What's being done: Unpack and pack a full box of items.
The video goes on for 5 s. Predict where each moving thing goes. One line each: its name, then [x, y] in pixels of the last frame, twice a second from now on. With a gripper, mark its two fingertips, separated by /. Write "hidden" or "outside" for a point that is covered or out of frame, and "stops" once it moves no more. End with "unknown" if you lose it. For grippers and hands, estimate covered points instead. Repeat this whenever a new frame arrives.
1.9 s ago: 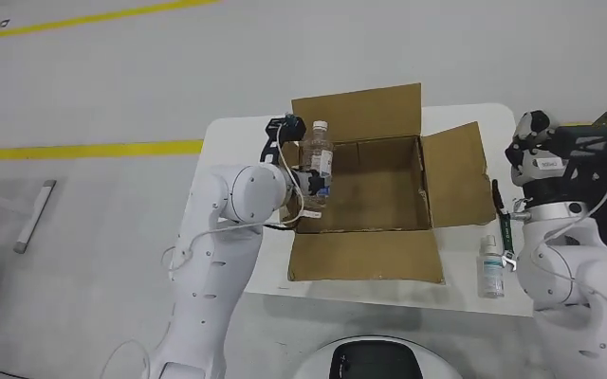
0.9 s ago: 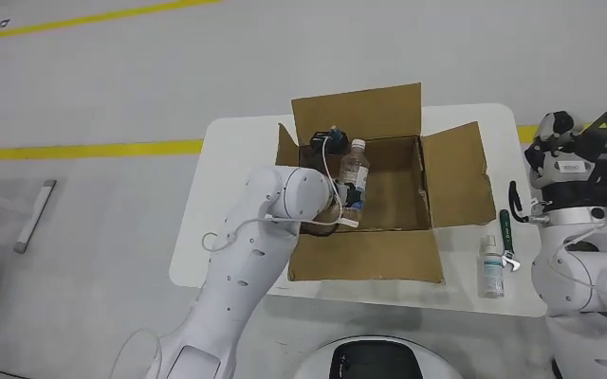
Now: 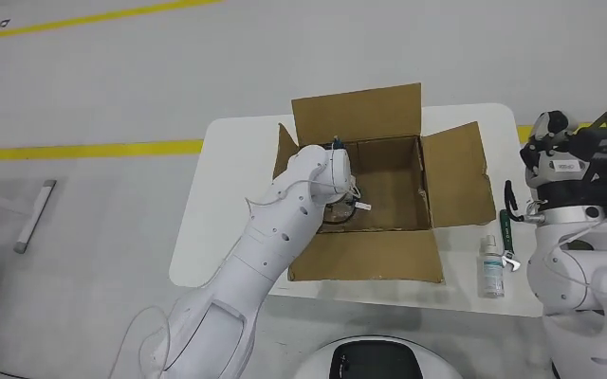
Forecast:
robot's left gripper: [330, 201]/[354, 200] [321, 209]/[352, 208] [317, 193]/[371, 192] [302, 155]/[365, 157] [254, 145]/[321, 139] stops
robot's right gripper: [541, 112]/[542, 112] [538, 113]/[539, 113] [566, 119]/[567, 119] [556, 184]/[556, 184] [554, 191]/[555, 191] [513, 241]/[514, 241] [511, 245]/[511, 245] [503, 260]/[509, 260] [486, 264]/[520, 264] [480, 269]/[513, 268] [474, 270]/[513, 269]

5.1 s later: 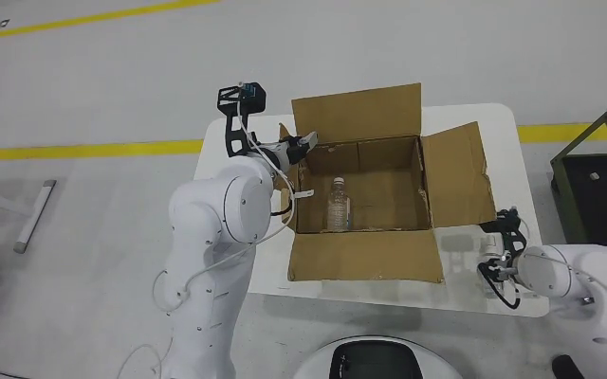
white spray bottle: [491, 268] [490, 268] [492, 255] [506, 211] [492, 186] [435, 190] [397, 191] [386, 186] [379, 187] [375, 191] [365, 197]
robot's left gripper: [251, 145]/[319, 137] [251, 145]/[319, 137] [251, 145]/[319, 137] [251, 145]/[319, 137] [251, 145]/[319, 137] [238, 146]/[305, 139] [220, 151]/[286, 138] stops
robot's right gripper: [474, 271]/[514, 270] [476, 273]/[506, 273] [482, 263]/[497, 264] [541, 190]/[547, 197] [443, 195]/[452, 196] [389, 198]/[400, 198] [388, 200]/[399, 199] [380, 189]/[392, 189] [369, 194]/[381, 193] [368, 197]/[380, 196] [357, 203]/[369, 203]

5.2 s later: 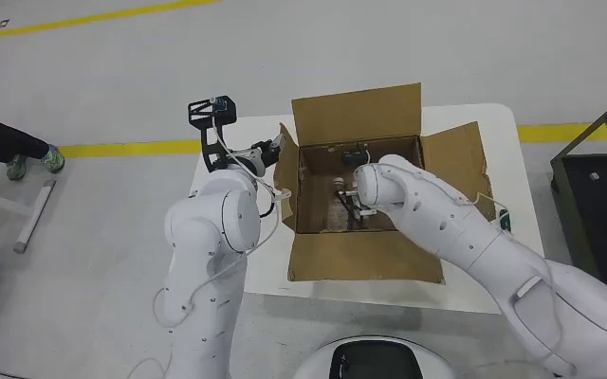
clear plastic water bottle: [338, 205] [326, 206] stops
white spray bottle: [358, 199] [345, 200] [340, 202] [344, 202] [364, 201] [359, 201] stops
robot's right gripper: [352, 203]/[364, 203] [340, 207]/[352, 205] [332, 208]/[353, 205] [324, 191]/[346, 187] [347, 164]/[349, 164] [417, 133]/[417, 133] [448, 133]/[448, 133] [545, 99]/[546, 99] outside [556, 222]/[557, 222] [547, 223]/[548, 223]

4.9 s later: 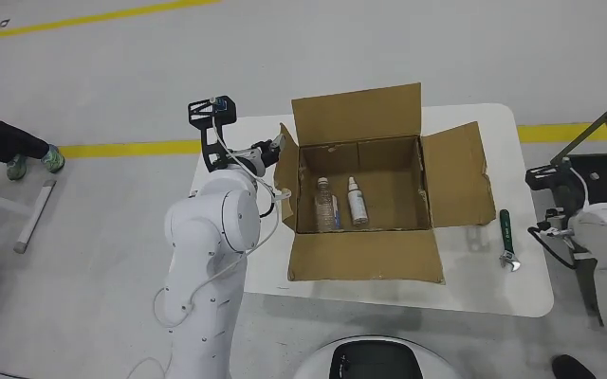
green-handled adjustable wrench: [507, 241] [507, 241] [507, 241] [507, 241] [507, 241] [508, 241] [514, 211] [526, 175] [472, 159] [391, 173] [377, 183]
robot's right gripper: [548, 223]/[549, 223] [518, 230]/[518, 230] [506, 229]/[539, 226] [500, 233]/[525, 231] [496, 235]/[518, 234] [505, 235]/[509, 235] [509, 208]/[510, 209] [542, 158]/[543, 158] [469, 151]/[470, 152] [386, 168]/[388, 168] [374, 178]/[375, 177]

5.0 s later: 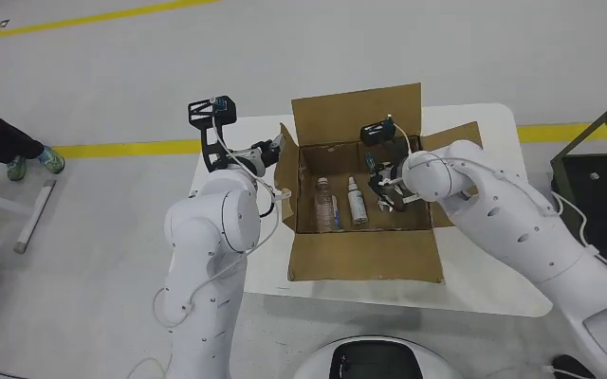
green-handled adjustable wrench: [377, 183] [376, 184] [372, 188] [366, 199] [371, 201] [371, 201] [371, 201] [371, 201] [371, 201] [371, 201] [362, 202]
robot's right gripper: [374, 178]/[375, 177] [374, 178]/[375, 177] [371, 183]/[372, 183] [357, 193]/[363, 192] [342, 184]/[360, 182] [380, 148]/[380, 148] [518, 136]/[519, 136] [547, 178]/[548, 178] [516, 205]/[518, 204] [478, 205]/[498, 204] [467, 209]/[491, 208]

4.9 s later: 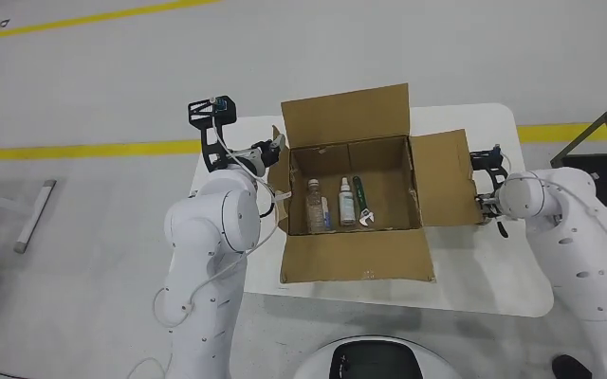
small dark round object: [482, 216] [482, 216] [482, 216] [482, 216] [482, 213] [508, 176] [478, 138] [429, 153] [380, 182] hidden hidden
robot's right gripper: [466, 208]/[490, 207] [470, 211]/[497, 209] [469, 209]/[496, 208] [469, 211]/[494, 210] [478, 208]/[486, 208] [503, 169]/[512, 171] [492, 125]/[502, 125] [376, 144]/[384, 142] [360, 176]/[368, 173] [363, 189]/[370, 186] [342, 172]/[376, 161]

